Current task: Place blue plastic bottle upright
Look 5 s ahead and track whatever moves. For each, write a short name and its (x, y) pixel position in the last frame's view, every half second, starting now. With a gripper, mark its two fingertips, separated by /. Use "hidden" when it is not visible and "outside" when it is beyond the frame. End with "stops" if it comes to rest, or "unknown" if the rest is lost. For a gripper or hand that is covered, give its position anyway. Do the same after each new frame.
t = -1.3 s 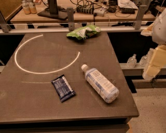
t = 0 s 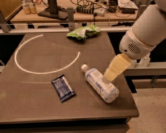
clear plastic bottle with blue label: (101, 84) (101, 84) (101, 84) (101, 84) (99, 79) (92, 69) (87, 60) (83, 52) (83, 45) (87, 46) (89, 48)
robot gripper: (105, 81)/(124, 46) (91, 81)/(115, 52) (77, 81)/(106, 58) (83, 80)/(101, 69) (82, 75)/(95, 67) (76, 64)/(86, 55) (74, 54)/(82, 47) (74, 46)/(80, 39) (77, 42)/(83, 32) (81, 47)/(87, 33) (84, 50)/(91, 35)

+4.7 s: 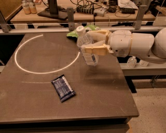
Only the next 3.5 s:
clear plastic bottle with blue label: (88, 47) (90, 49) (92, 50) (93, 50) (94, 50) (98, 49) (97, 50) (96, 50)
robot gripper: (82, 49)/(88, 34) (86, 51)/(92, 36) (88, 51)/(94, 38) (89, 51)/(96, 39) (91, 50)/(98, 39) (92, 57)/(104, 38) (100, 62)/(116, 38) (107, 65)/(127, 38)

